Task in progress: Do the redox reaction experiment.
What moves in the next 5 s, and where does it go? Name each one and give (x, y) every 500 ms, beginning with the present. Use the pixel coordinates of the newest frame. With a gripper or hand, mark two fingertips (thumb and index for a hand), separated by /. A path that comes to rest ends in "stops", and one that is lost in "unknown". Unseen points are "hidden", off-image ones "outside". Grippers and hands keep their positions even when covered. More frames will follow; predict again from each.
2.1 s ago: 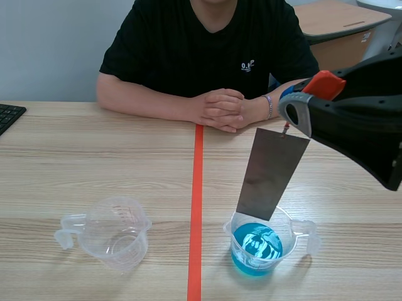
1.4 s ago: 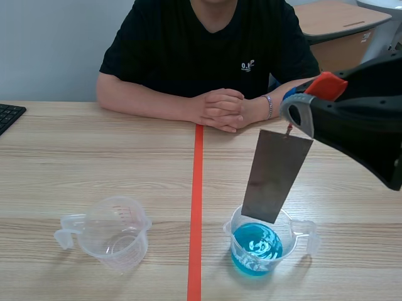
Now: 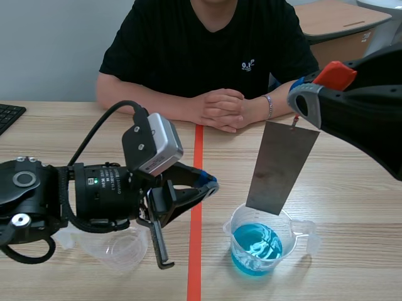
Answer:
metal plate with red tab: (286, 155) (286, 155) (286, 155) (286, 155) (286, 155) (286, 155) (286, 155) (281, 150) (251, 131) (209, 102) (153, 100)
robot's left gripper: (210, 181)/(210, 181) (223, 187)/(223, 187) (223, 188)/(223, 188) (223, 188)/(223, 188) (201, 183)/(201, 183) (129, 208)/(129, 208) (32, 264)/(32, 264) outside outside outside outside
robot's right gripper: (297, 102)/(298, 100) (297, 102)/(298, 100) (297, 102)/(298, 100) (297, 102)/(298, 100) (297, 102)/(298, 100) (297, 102)/(298, 100) (297, 102)/(298, 100) (297, 99)/(298, 97) (255, 79)/(256, 76) (205, 32)/(206, 30) (138, 30)/(139, 28)

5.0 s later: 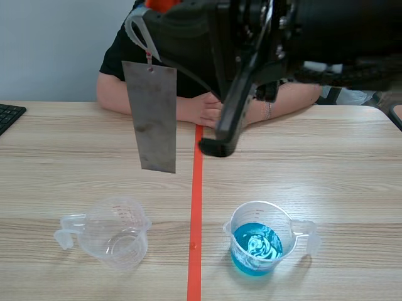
metal plate with red tab: (153, 100) (118, 128) (94, 152) (88, 160) (103, 174) (111, 196) (113, 205) (100, 230) (88, 254) hidden (88, 254)
robot's right gripper: (138, 30)/(139, 28) (85, 71)/(86, 70) (60, 105)/(61, 103) (58, 113)/(59, 112) (82, 132)/(83, 130) (85, 167)/(86, 166) (87, 172)/(92, 164) (60, 220)/(89, 155) outside/(45, 174) (52, 175)/(119, 86) (221, 157)/(268, 100)

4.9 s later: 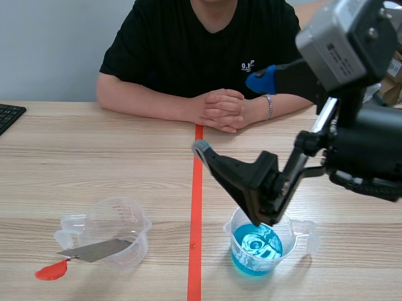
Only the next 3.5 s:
hand on the left: (229, 90)/(244, 97) (229, 90)/(244, 97) (229, 90)/(244, 97) (229, 90)/(244, 97) (229, 90)/(244, 97) (229, 90)/(244, 97) (229, 90)/(244, 97) (46, 103)/(49, 101)
hand on the right: (219, 91)/(205, 100) (219, 91)/(205, 100) (219, 91)/(205, 100) (219, 91)/(205, 100) (219, 91)/(205, 100) (219, 91)/(205, 100) (219, 91)/(206, 100) (211, 104)/(199, 110)
robot's left gripper: outside outside outside (13, 145)/(53, 185) (51, 114)/(95, 162) (66, 126)/(111, 174) stops
robot's right gripper: (198, 147)/(247, 87) (264, 179)/(320, 118) (276, 203)/(332, 146) stops

